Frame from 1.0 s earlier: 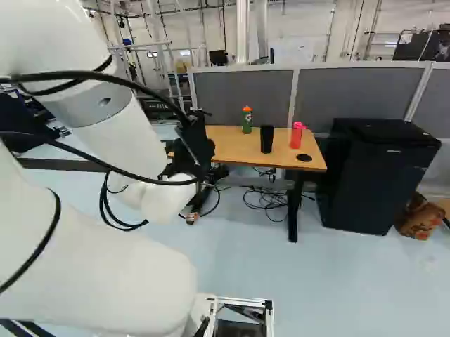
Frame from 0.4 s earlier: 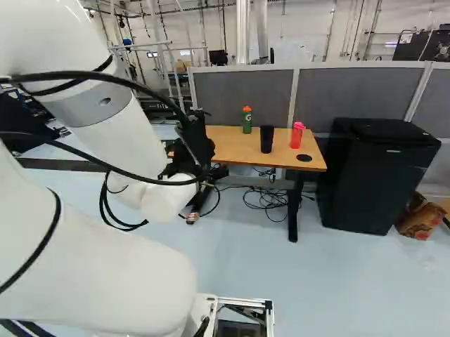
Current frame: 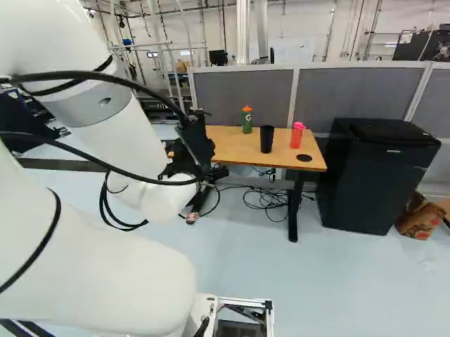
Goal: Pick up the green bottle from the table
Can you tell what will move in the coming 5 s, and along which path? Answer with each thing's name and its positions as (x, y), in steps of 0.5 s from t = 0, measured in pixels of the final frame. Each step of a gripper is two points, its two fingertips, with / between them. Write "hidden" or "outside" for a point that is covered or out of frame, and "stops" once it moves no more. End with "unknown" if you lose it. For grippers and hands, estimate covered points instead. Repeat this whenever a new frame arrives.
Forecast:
green bottle with orange cap: (247, 120) (245, 121) (244, 125) (237, 130) (221, 135) (216, 143) stops
black two-finger gripper: (185, 167)/(226, 168) (185, 167)/(226, 168) (185, 167)/(226, 168) (185, 167)/(226, 168) (185, 167)/(226, 168) (185, 167)/(226, 167) (187, 163)/(225, 164) (193, 157)/(227, 158) (198, 152)/(229, 153) (204, 149)/(232, 150) (208, 148)/(234, 148)

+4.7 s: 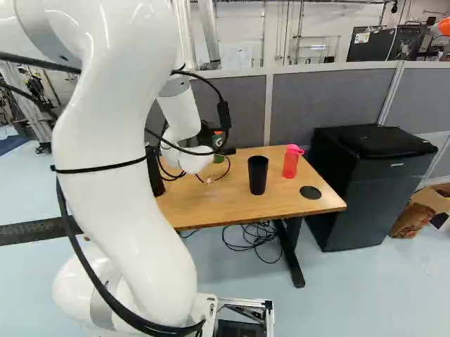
green bottle with orange cap: (217, 145) (217, 145) (217, 145) (217, 145) (216, 144) (211, 141) (206, 138) (204, 136) (203, 138) (204, 144) (204, 154)
black two-finger gripper: (207, 149)/(234, 150) (209, 147)/(235, 147) (210, 146)/(233, 146) (211, 145)/(229, 145) (210, 144)/(224, 144) (204, 140)/(219, 140) (199, 137)/(214, 137) (196, 136)/(213, 136) (195, 138)/(212, 138) (195, 144)/(213, 144) (194, 154)/(215, 154)

